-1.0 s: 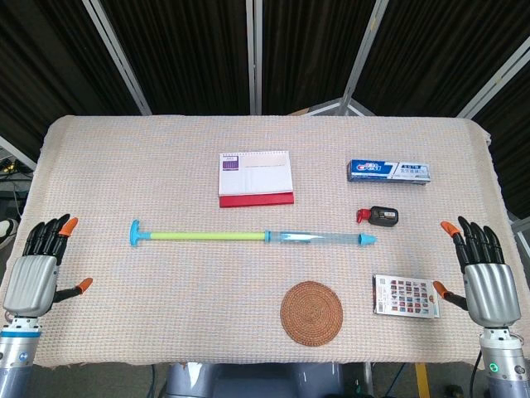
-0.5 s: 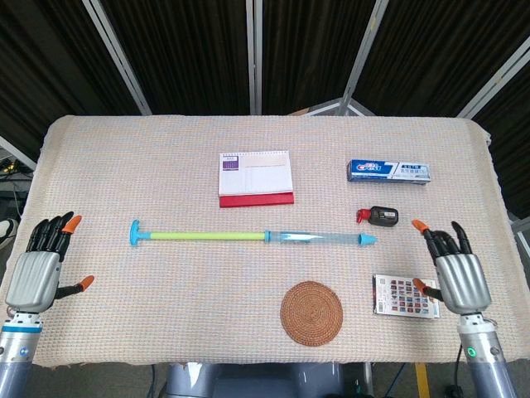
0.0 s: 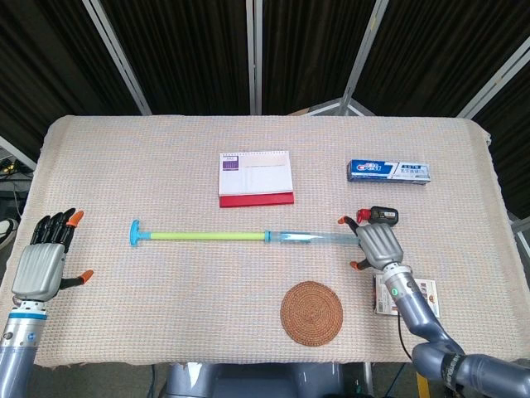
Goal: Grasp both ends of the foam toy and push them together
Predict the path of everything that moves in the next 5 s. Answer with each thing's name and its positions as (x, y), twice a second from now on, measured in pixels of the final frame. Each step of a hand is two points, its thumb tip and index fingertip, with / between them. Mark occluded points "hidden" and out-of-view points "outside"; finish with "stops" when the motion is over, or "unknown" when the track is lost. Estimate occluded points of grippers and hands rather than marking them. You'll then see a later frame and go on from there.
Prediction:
left robot hand: (92, 271)/(82, 211) (93, 271)/(83, 212) (94, 272)/(85, 213) (95, 273)/(87, 214) (107, 268)/(103, 215) (142, 246)/(150, 218) (142, 238)/(147, 221) (147, 237)/(152, 223) (152, 235)/(156, 225) (157, 233)/(160, 222) (179, 230)/(181, 221)
right robot hand: (351, 263)/(340, 221) (336, 253)/(330, 225) (336, 248)/(332, 230) (336, 246)/(334, 232) (336, 245)/(335, 234) (340, 245)/(339, 233) (340, 245)/(340, 233) (343, 244)/(342, 232) (343, 243)/(342, 232) (341, 243)/(340, 232) (324, 241)/(321, 231)

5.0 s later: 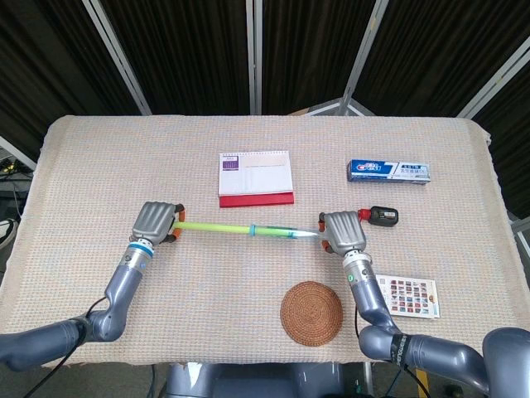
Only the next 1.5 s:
left robot hand: (179, 230)/(181, 221) (200, 232)/(205, 223) (214, 234)/(219, 225) (214, 237)/(222, 211)
right robot hand: (324, 241)/(321, 231) (311, 241)/(310, 231) (303, 242)/(301, 231) (309, 240)/(303, 220)

